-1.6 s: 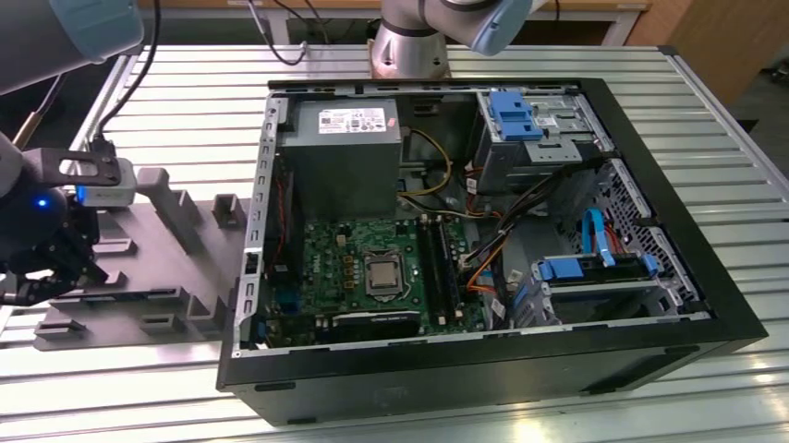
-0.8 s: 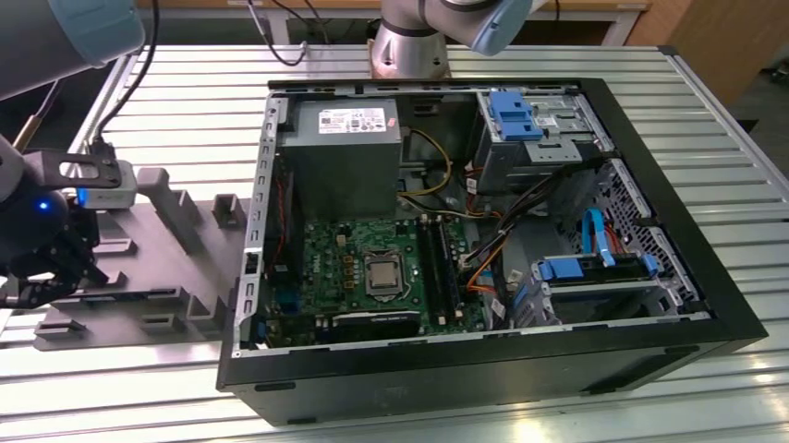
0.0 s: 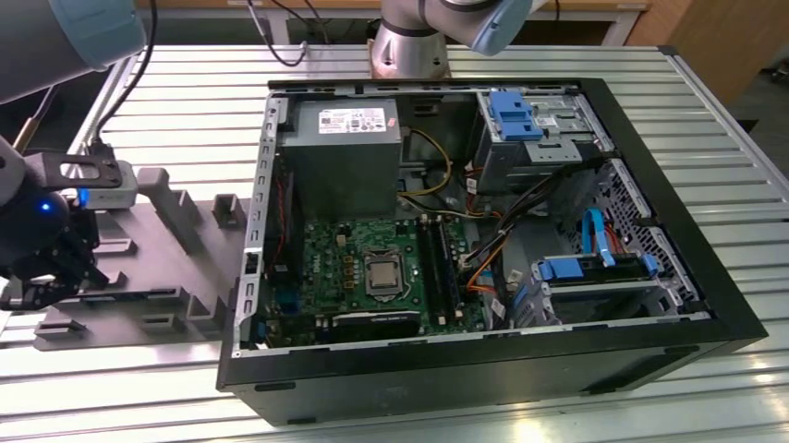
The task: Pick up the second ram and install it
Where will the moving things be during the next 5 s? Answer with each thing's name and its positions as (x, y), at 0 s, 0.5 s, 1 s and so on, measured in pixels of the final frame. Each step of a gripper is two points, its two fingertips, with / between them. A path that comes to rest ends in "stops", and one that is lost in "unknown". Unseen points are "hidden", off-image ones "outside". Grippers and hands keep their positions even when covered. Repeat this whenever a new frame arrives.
gripper: (99, 288)/(99, 289) (99, 290)/(99, 290) (100, 291)/(99, 292) (100, 291)/(99, 292) (100, 291)/(99, 292) (102, 286)/(97, 297) (104, 280)/(95, 303) stops

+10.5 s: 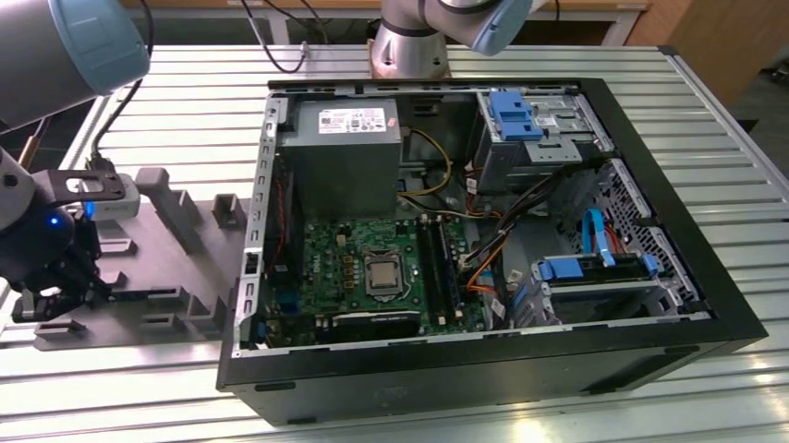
RAM stick: (116, 297) (116, 296) (116, 295) (115, 294) (114, 293) (112, 292) (110, 291) (108, 288) (106, 286) (104, 284) (102, 281)
gripper: (103, 298)/(102, 300) (102, 298)/(102, 300) (101, 298)/(101, 299) (100, 297)/(100, 298) (100, 297)/(100, 298) (99, 296)/(98, 297) (97, 294)/(96, 295) (94, 291)/(94, 293) (91, 289)/(91, 290) stops

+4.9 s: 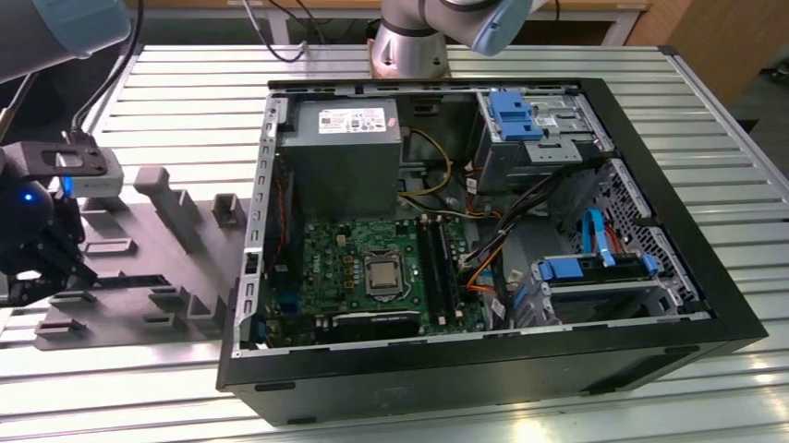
RAM stick: (102, 282) (99, 280) (96, 276) (93, 274) (91, 272) (89, 270) (88, 269) (87, 267) stops
gripper: (87, 285)/(87, 287) (84, 283)/(84, 284) (80, 280)/(80, 281) (77, 277)/(76, 278) (73, 274)/(73, 275) (72, 273)/(72, 274) (70, 271)/(70, 273) (68, 270)/(68, 271) (67, 268)/(66, 269) stops

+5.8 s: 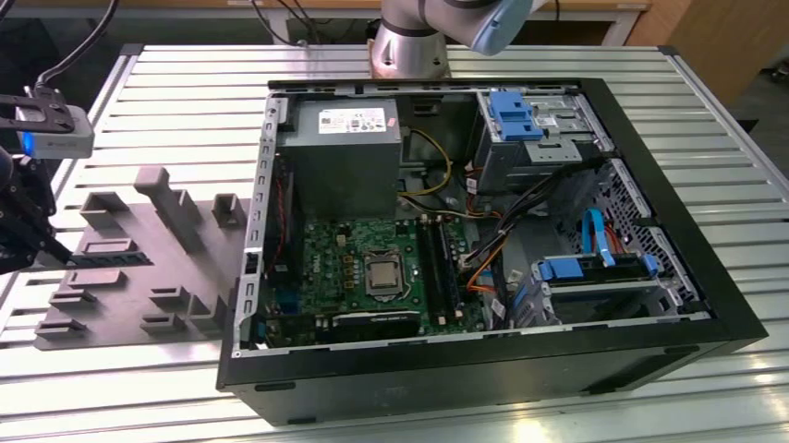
RAM stick: (81, 261) (79, 260) (78, 258) (76, 257) (74, 255) (73, 254) (71, 253) (69, 251) (68, 250) stops
gripper: (60, 263)/(60, 265) (59, 262)/(58, 263) (57, 261)/(56, 262) (55, 259)/(55, 261) (54, 258)/(53, 259) (52, 256)/(51, 258) (50, 255)/(49, 256) (48, 253)/(47, 254) stops

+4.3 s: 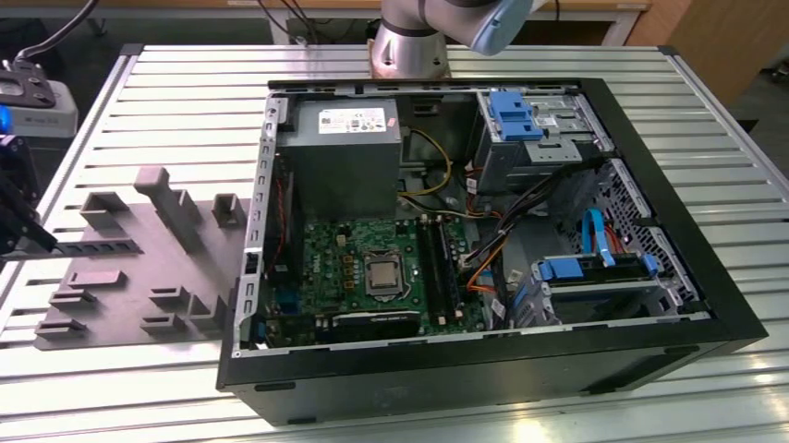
RAM stick: (67, 250) (65, 248) (63, 246) (62, 245) (60, 244) (59, 242) (58, 241) (56, 240) stops
gripper: (46, 251)/(45, 252) (44, 250)/(43, 251) (42, 248)/(42, 249) (40, 247)/(40, 248) (39, 245)/(38, 246) (37, 244)/(37, 245) (36, 242)/(35, 244) (34, 241)/(34, 243) (33, 240)/(32, 242) stops

